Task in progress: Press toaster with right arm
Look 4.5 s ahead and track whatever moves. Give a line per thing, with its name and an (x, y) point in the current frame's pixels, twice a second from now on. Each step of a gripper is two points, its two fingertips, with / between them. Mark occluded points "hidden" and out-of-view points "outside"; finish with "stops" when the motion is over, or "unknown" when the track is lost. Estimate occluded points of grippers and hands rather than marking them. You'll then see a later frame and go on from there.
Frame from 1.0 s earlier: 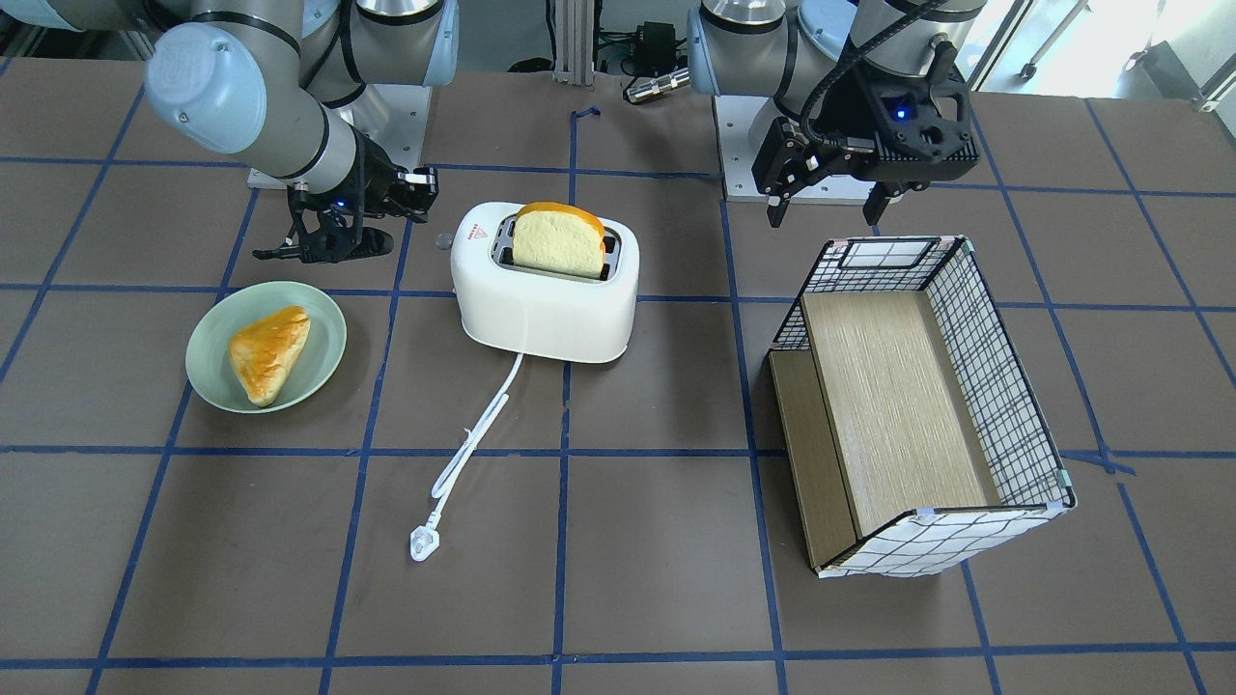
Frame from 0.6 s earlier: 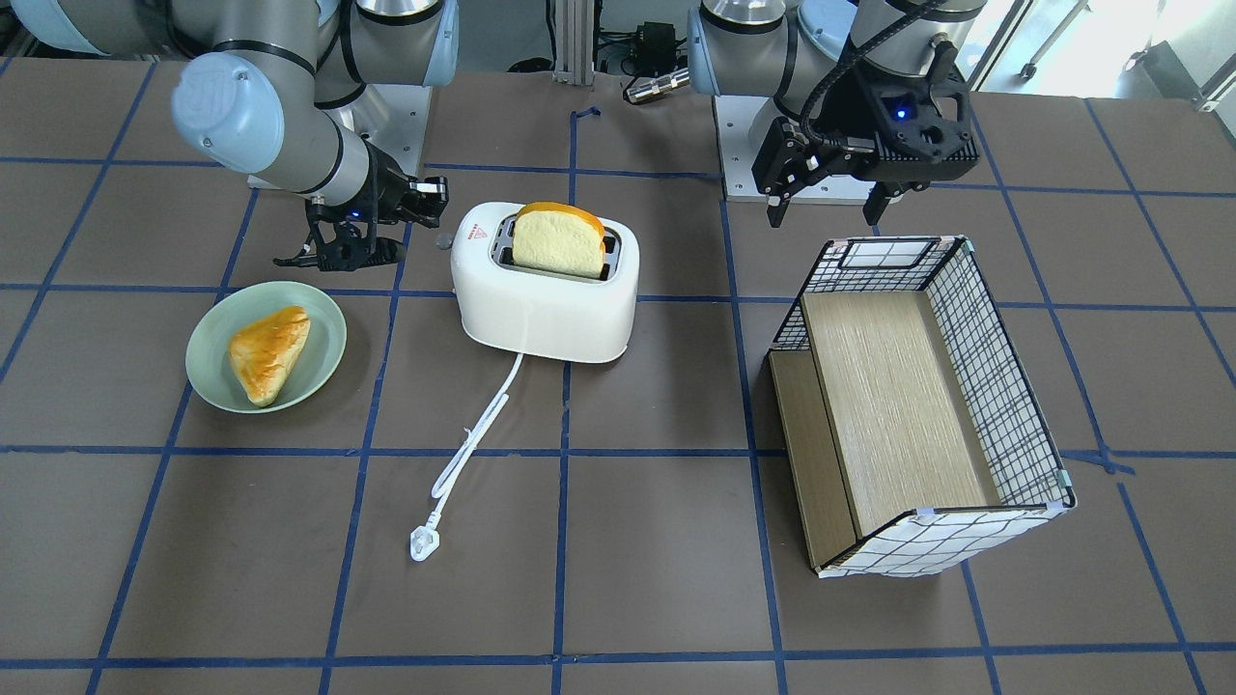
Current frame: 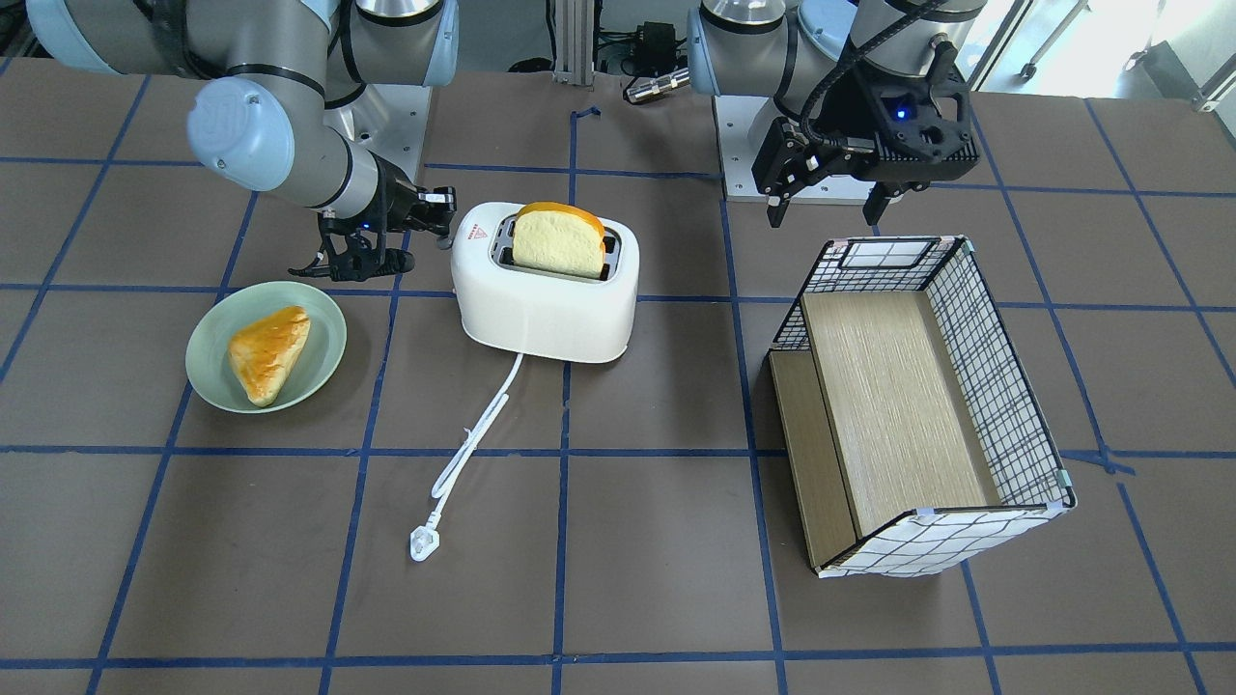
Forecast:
robot's right gripper: (444, 227)/(443, 227) (445, 236)/(445, 236) (446, 242)/(446, 242) (446, 246)/(446, 246) (447, 252)/(447, 252) (440, 255)/(440, 255) (411, 251)/(374, 255) (354, 216)/(264, 220) (320, 182)/(220, 181) (315, 176)/(214, 175)

